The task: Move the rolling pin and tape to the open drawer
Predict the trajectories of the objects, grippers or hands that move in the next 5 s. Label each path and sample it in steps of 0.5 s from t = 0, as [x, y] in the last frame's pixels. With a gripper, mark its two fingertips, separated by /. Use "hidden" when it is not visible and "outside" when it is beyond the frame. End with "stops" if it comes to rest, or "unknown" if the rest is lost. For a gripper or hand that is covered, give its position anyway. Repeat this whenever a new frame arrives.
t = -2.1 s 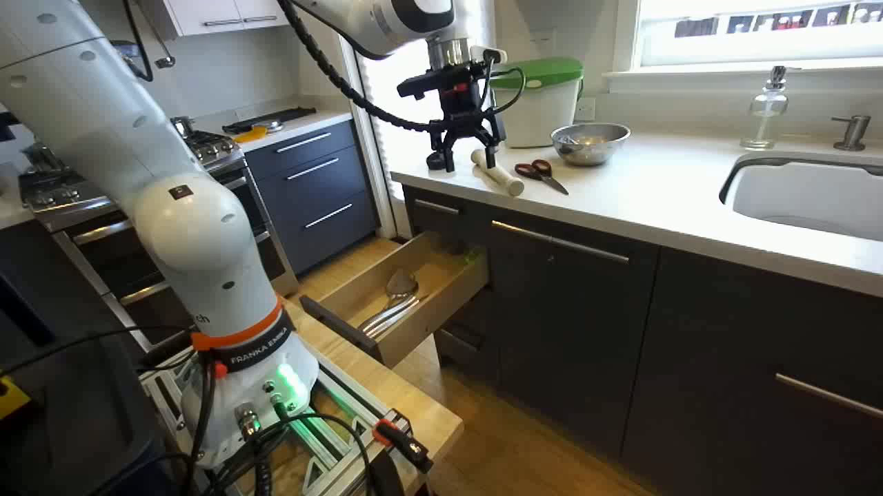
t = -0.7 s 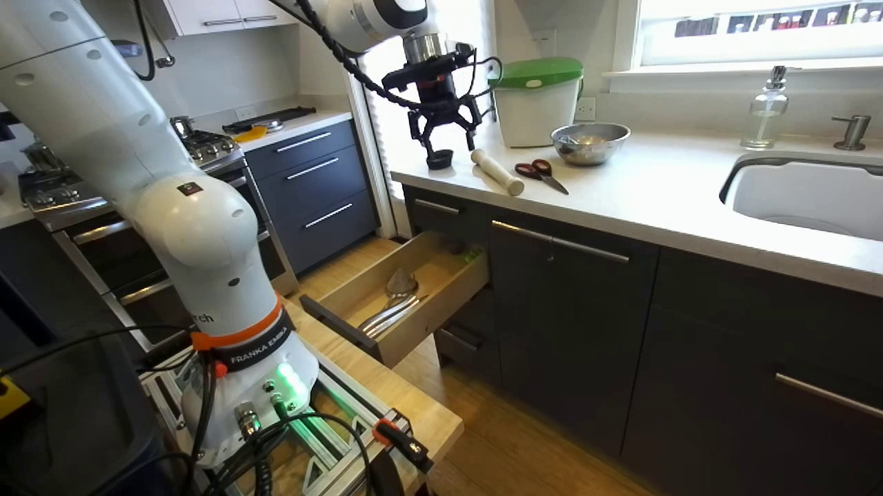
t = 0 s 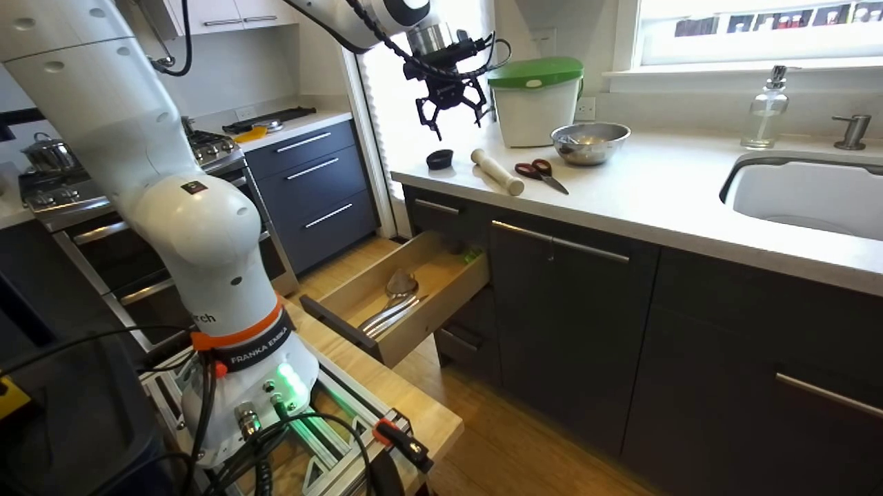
wooden rolling pin: [497, 172] [497, 172] [497, 172] [497, 172] [497, 172] [497, 172] [497, 172] [498, 172] [493, 170] [464, 164] [447, 184]
gripper: [479, 128]/[444, 140] [485, 136]/[452, 147] [487, 138]/[454, 148] [492, 139]/[459, 149] [497, 146]/[466, 156] [502, 154]/[473, 164] [503, 158]/[474, 168] [498, 165]/[485, 170] [495, 164]/[481, 168] [470, 161]/[455, 163] [446, 175]/[430, 173]

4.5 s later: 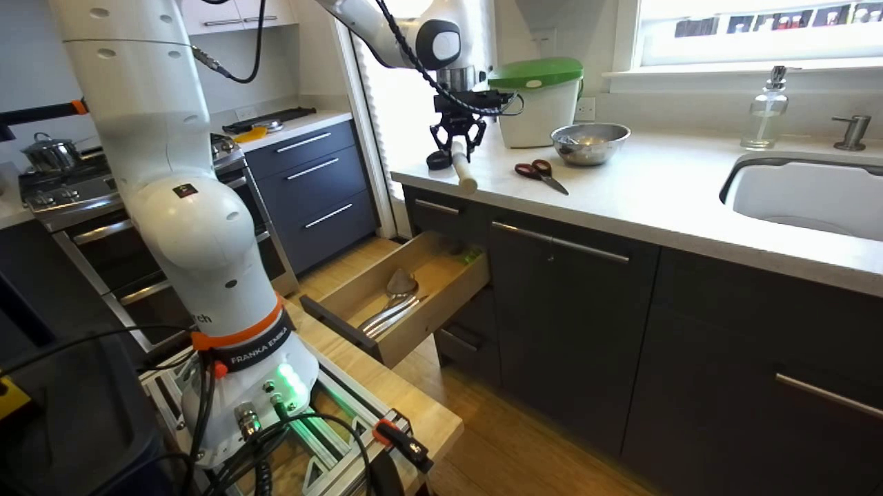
wooden rolling pin: [462, 164] [446, 186] [429, 207] [413, 228] [407, 236] [405, 238] [398, 252] [396, 261] [404, 268] [411, 275] [417, 282]
gripper: [469, 162]/[453, 164] [445, 176]/[429, 174] [442, 199]/[428, 194] [430, 223]/[418, 218] [424, 231]/[412, 225] [424, 232]/[412, 226] [414, 251]/[403, 243] [409, 262]/[401, 253] [418, 267]/[410, 259] [429, 274]/[422, 266] [431, 282]/[424, 274]

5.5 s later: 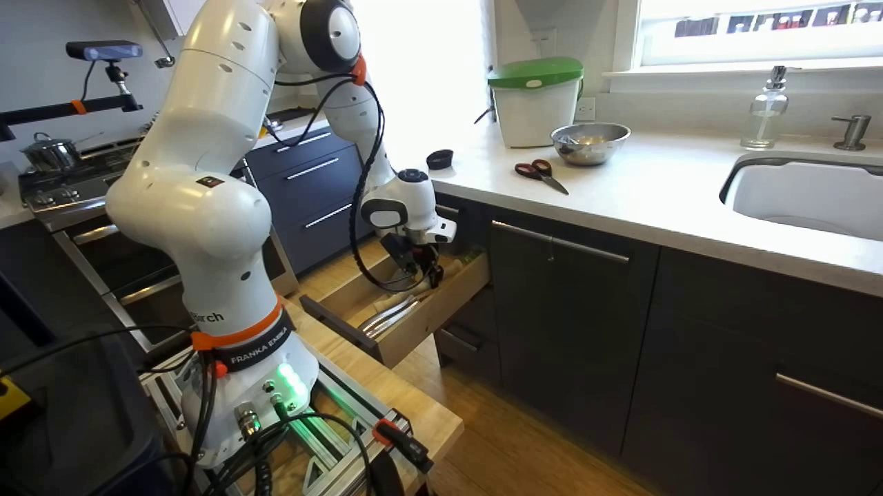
gripper: [434, 285]/[427, 278] [437, 286]/[427, 277] [439, 278]/[422, 264] [423, 267]/[401, 255] [399, 248]/[374, 237] [398, 225]/[371, 216] [401, 209]/[375, 201] [416, 161]/[393, 153] [440, 139]/[419, 131] [454, 143]/[433, 137] [459, 156]/[441, 150]

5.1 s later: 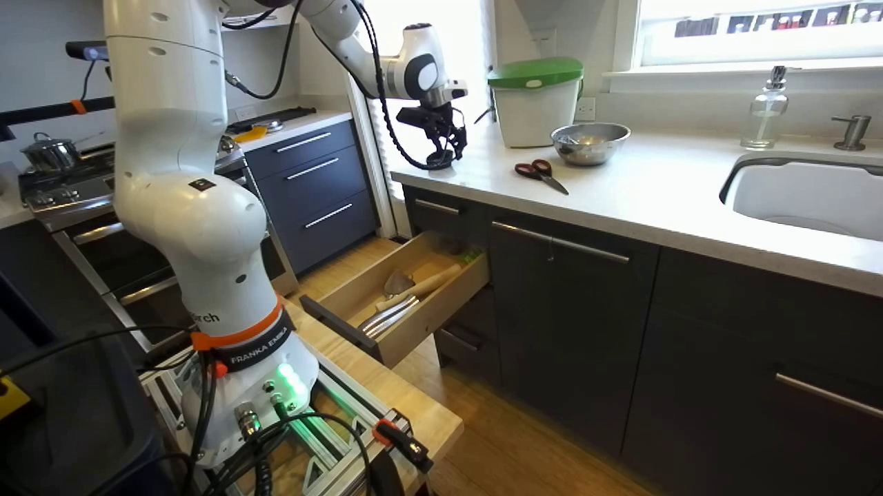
black tape roll: [439, 160] [439, 161] [432, 159] [413, 159] [394, 178] [393, 204] [404, 224] [416, 244] [417, 249] [421, 254] [428, 257]
gripper: [459, 158]/[441, 152] [453, 165]/[447, 163] [449, 162]/[447, 161] [422, 161]/[420, 160] [405, 176]/[402, 175] [401, 217]/[399, 215] [416, 242]/[414, 240] [423, 254]/[421, 252] [422, 254]/[421, 253] [425, 260]/[424, 258] [434, 262]/[433, 260]

